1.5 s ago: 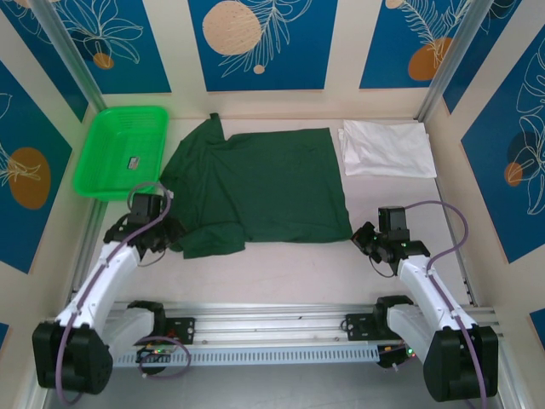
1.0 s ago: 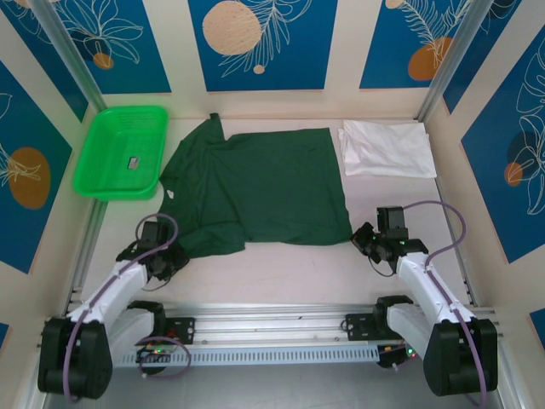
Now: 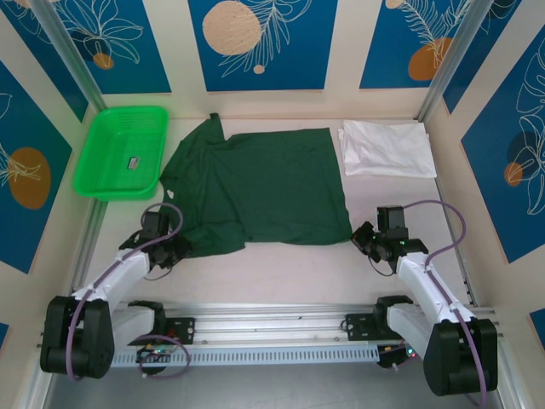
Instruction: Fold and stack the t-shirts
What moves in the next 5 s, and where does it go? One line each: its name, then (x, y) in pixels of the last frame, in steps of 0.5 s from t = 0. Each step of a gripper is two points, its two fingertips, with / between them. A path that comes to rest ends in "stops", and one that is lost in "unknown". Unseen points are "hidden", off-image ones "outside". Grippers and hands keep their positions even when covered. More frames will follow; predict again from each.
dark green t-shirt: (254, 189) (255, 191) (255, 194) (257, 198) (258, 204) (258, 204) (258, 204) (258, 204) (258, 206) (258, 208) (257, 210)
robot's left gripper: (182, 254)/(188, 250) (186, 251)/(186, 251) (189, 247)/(189, 247) (193, 279)/(193, 279) (196, 284)/(200, 281) (200, 286)/(205, 283) (205, 282)/(205, 282) (201, 253)/(201, 253) (201, 266)/(201, 266) (184, 273)/(184, 273) (188, 287)/(188, 287)
robot's right gripper: (355, 238)/(355, 238) (355, 238)/(355, 238) (364, 237)/(364, 237) (375, 248)/(375, 248) (372, 248)/(372, 248) (370, 246)/(370, 246) (369, 246)/(369, 246) (371, 234)/(371, 234) (371, 233)/(371, 233) (375, 240)/(375, 240) (377, 242)/(377, 242)

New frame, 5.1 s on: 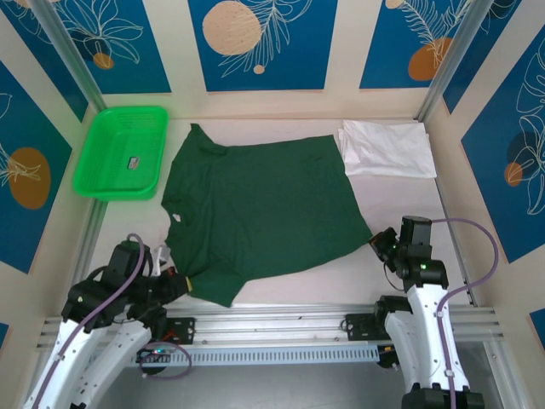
dark green t-shirt: (257, 211) (256, 204) (256, 196) (255, 193) (255, 193) (255, 193) (255, 194) (256, 199) (258, 206) stops
robot's left gripper: (190, 287)/(190, 287) (188, 228)/(188, 228) (185, 203)/(187, 202) (163, 201)/(179, 187) (176, 267)/(188, 253) (182, 266)/(190, 255) (173, 254)/(173, 254) (164, 254)/(165, 253) (155, 260)/(162, 252) (174, 235)/(181, 231) (188, 246)/(194, 243)
robot's right gripper: (376, 240)/(376, 240) (368, 209)/(368, 209) (362, 192)/(362, 193) (365, 191)/(377, 204) (355, 220)/(367, 233) (356, 220)/(363, 227) (362, 225)/(362, 225) (363, 239)/(363, 239) (366, 247)/(368, 251) (357, 233)/(363, 240) (336, 243)/(340, 246)

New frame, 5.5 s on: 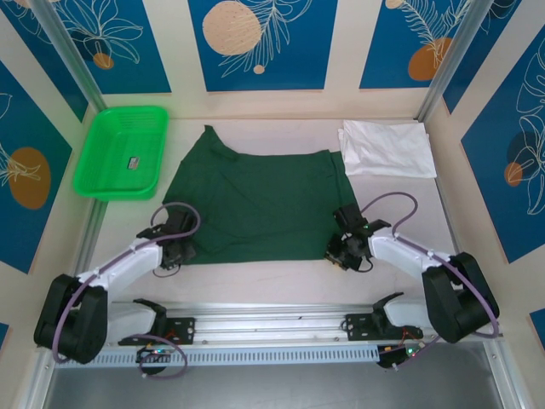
robot's left gripper: (176, 257)/(182, 254) (167, 261)/(175, 256) (172, 262)/(176, 259) (172, 262)/(176, 259) (172, 263)/(176, 260) (172, 263)/(176, 260) (171, 262)/(175, 259) (171, 263)/(175, 259) (170, 263)/(174, 260) (175, 234)/(181, 230) (210, 235)/(215, 234)
robot's right gripper: (329, 258)/(335, 261) (305, 253)/(323, 260) (211, 247)/(225, 240) (204, 253)/(214, 244) (208, 253)/(215, 246) (213, 249)/(213, 248) (219, 237)/(219, 237) (223, 213)/(223, 213) (230, 207)/(241, 204) (290, 204)/(302, 207) (320, 238)/(329, 243)

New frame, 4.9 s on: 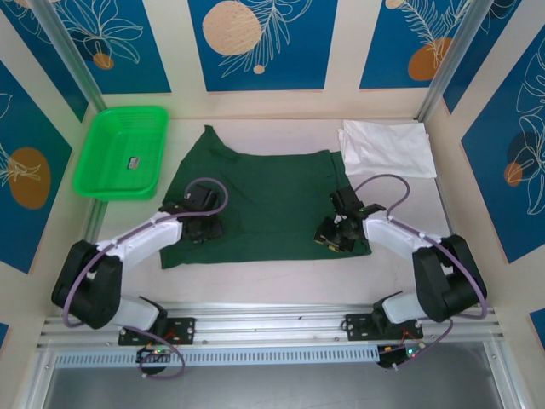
dark green t-shirt: (259, 207) (258, 208) (253, 219) (254, 229) stops
robot's left gripper: (210, 232)/(215, 231) (201, 248)/(207, 247) (188, 267)/(194, 265) (183, 268)/(193, 264) (193, 172)/(212, 161) (202, 130)/(219, 123) (202, 145)/(216, 139) (205, 141)/(217, 135) (208, 139)/(213, 137) stops
robot's right gripper: (319, 239)/(329, 244) (321, 246)/(329, 250) (314, 265)/(321, 269) (322, 274)/(334, 282) (333, 193)/(354, 206) (347, 165)/(359, 175) (345, 165)/(357, 175) (344, 166)/(355, 176) (344, 165)/(355, 175) (345, 166)/(354, 173) (338, 170)/(348, 177)

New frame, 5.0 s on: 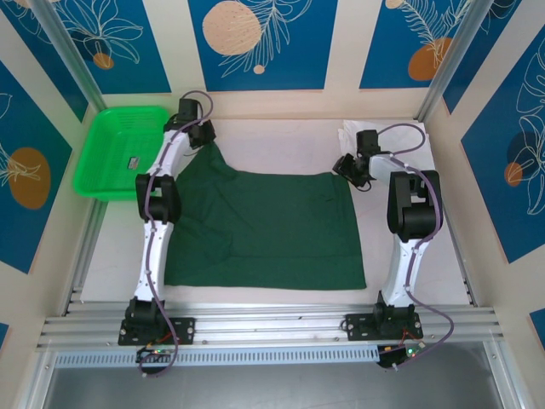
dark green t-shirt: (254, 229) (254, 229) (254, 229) (254, 229) (254, 229) (254, 229) (254, 229) (254, 229) (254, 233) (255, 239) (255, 242)
robot's left gripper: (211, 137)/(211, 137) (211, 135)/(211, 135) (211, 135)/(211, 135) (211, 135)/(211, 135) (211, 134)/(211, 134) (211, 133)/(211, 133) (211, 129)/(211, 129) (207, 134)/(207, 134) (190, 152)/(190, 152) (184, 193)/(184, 193) (184, 200)/(184, 200)
robot's right gripper: (338, 170)/(348, 177) (336, 166)/(346, 171) (338, 170)/(348, 175) (338, 172)/(347, 175) (339, 174)/(345, 176) (340, 176)/(343, 177) (339, 176)/(340, 176) (345, 174)/(345, 174) (349, 189)/(349, 189) (353, 190)/(353, 191) (356, 195)/(356, 195)

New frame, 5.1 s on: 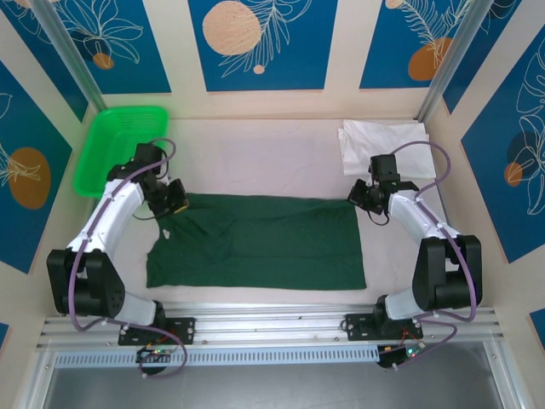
robot's left gripper: (183, 207)/(183, 207) (154, 220)/(165, 215) (172, 204)/(188, 197) (179, 199)/(190, 195) (173, 195)/(180, 194) (181, 172)/(196, 166) (187, 231)/(195, 227) (183, 235)/(191, 231) (181, 239)/(189, 235) stops
robot's right gripper: (356, 198)/(356, 198) (366, 213)/(377, 223) (334, 198)/(341, 202) (334, 204)/(340, 207) (341, 201)/(347, 206) (313, 191)/(323, 196) (224, 232)/(229, 230) (217, 232)/(224, 230) (219, 231)/(223, 230) (222, 230)/(222, 230) (226, 231)/(226, 231)

